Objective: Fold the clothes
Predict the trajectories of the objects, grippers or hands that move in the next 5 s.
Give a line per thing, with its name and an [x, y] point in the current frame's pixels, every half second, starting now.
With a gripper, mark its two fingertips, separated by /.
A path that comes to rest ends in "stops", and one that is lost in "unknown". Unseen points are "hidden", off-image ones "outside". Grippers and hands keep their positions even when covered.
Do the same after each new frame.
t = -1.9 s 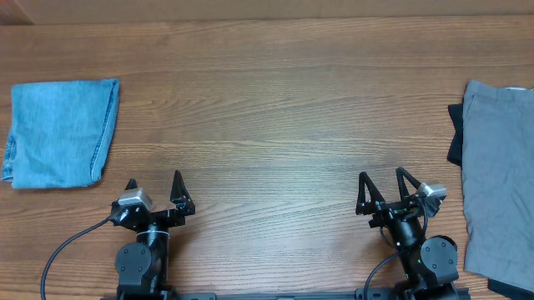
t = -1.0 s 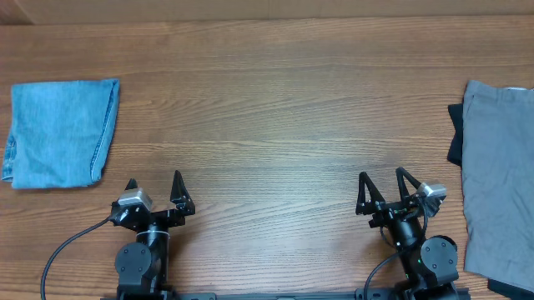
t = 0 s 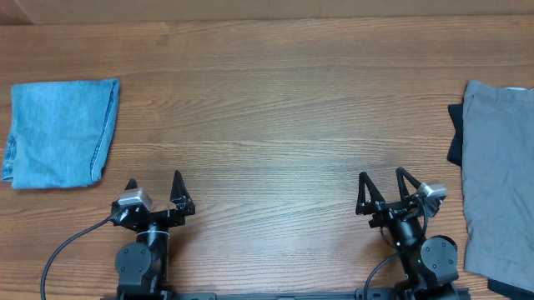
robot's right gripper: [361, 174]/[396, 169] [361, 174]/[396, 169] [361, 174]/[396, 169] [348, 183]/[374, 174] [342, 189]/[364, 177] [401, 183]/[432, 161] [415, 146]/[460, 136] [411, 94]/[466, 110] [447, 64]/[491, 85] [485, 66]/[519, 90] [467, 85]/[499, 105]

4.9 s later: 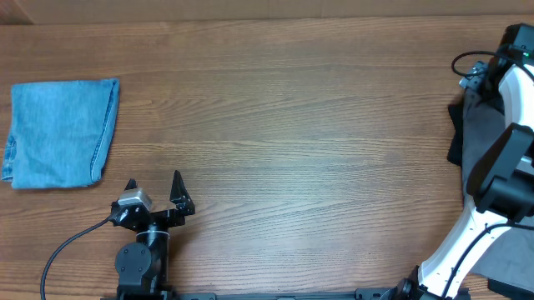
gray shorts: [511, 183] [511, 183] [511, 183] [511, 183] [507, 177] [504, 170] [395, 132] [313, 129] [301, 136] [299, 136] [297, 142]
robot's right gripper: [473, 85]/[504, 106] [464, 76]/[496, 94] [463, 75]/[491, 91] [472, 85]/[487, 93] [493, 78]/[494, 78] outside [387, 15]/[387, 15] [261, 111]/[261, 111] [249, 147]/[250, 147] [257, 170]/[258, 170] [240, 179]/[265, 170]

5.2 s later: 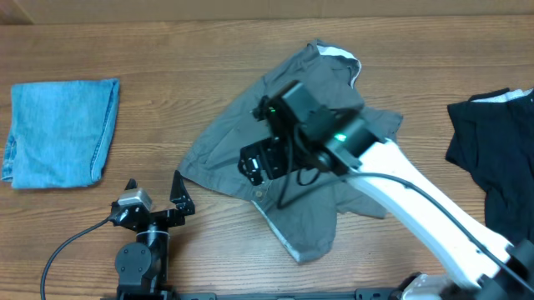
robot's left gripper: [135, 181]/[176, 172] [135, 181]/[176, 172] [135, 181]/[176, 172] [135, 181]/[176, 172] [135, 181]/[176, 172] [149, 173]/[189, 173] [133, 163]/[181, 151] [181, 157]/[181, 157] [196, 152]/[196, 151] [215, 150]/[215, 150] [209, 159]/[209, 159]
robot's right gripper: [241, 170]/[279, 156] [259, 162]/[300, 147] stops

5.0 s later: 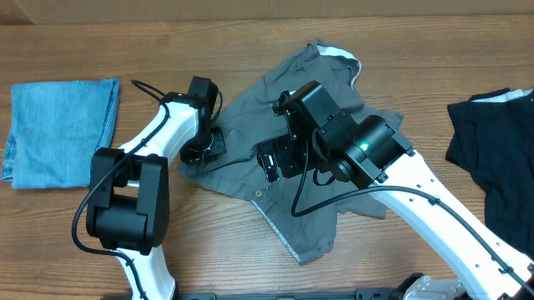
gray shorts: [296, 148] [296, 148] [296, 139] [295, 139] [294, 139] [293, 139] [292, 137] [285, 128] [271, 117] [267, 114] [266, 114]
robot's left gripper: [209, 159]/[209, 159] [206, 146]/[206, 146] [201, 113]/[201, 113] [175, 93]/[182, 92] [167, 77]/[194, 79] [173, 122]/[197, 121] [188, 124]/[188, 124] [180, 87]/[180, 87] [145, 50]/[181, 57] [152, 97]/[190, 86] [192, 163]/[233, 156]

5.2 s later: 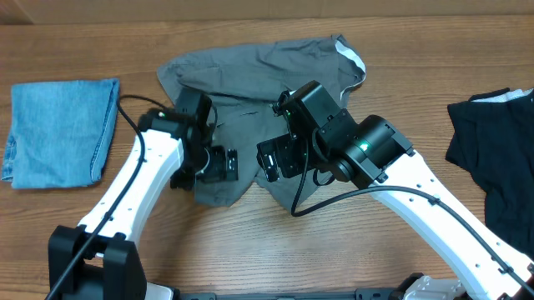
robot's left gripper: [195, 183]/[235, 177] [199, 203]/[237, 195] [192, 196]/[229, 186] [188, 197]/[224, 185] [192, 202]/[226, 193] [199, 200]/[220, 194] [207, 197]/[211, 196] [209, 197]/[209, 197] [207, 198]/[209, 197] stops
robot's right gripper: [260, 161]/[301, 146] [260, 161]/[301, 146] [260, 161]/[301, 146] [260, 161]/[301, 146] [260, 161]/[301, 146] [260, 161]/[301, 146] [260, 161]/[301, 146] [260, 161]/[301, 146] [287, 174]/[331, 166] [334, 190]/[335, 190] [312, 213]/[314, 213]

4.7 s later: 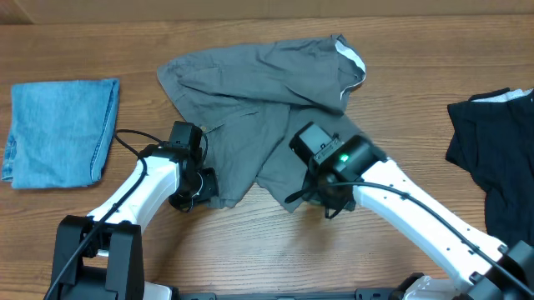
gray shorts: [266, 114] [266, 114] [266, 114] [266, 114] [266, 114] [266, 114] [266, 114] [266, 114] [264, 119] [263, 125] [261, 130]
robot's left gripper: [207, 199]/[208, 199] [204, 200]/[210, 199] [204, 200]/[211, 198] [203, 200]/[211, 198] [203, 200]/[211, 198] [202, 201]/[210, 199] [201, 201]/[210, 199] [201, 201]/[210, 199] [202, 201]/[209, 199] [194, 202]/[194, 202] [164, 200]/[165, 200]
robot's right gripper: [321, 200]/[321, 200] [303, 209]/[320, 215] [290, 205]/[307, 212] [289, 209]/[304, 217] [290, 206]/[302, 214] [292, 198]/[304, 206] [291, 197]/[303, 205] [295, 200]/[298, 202] [297, 201]/[297, 201] [315, 192]/[315, 192] [369, 175]/[369, 175]

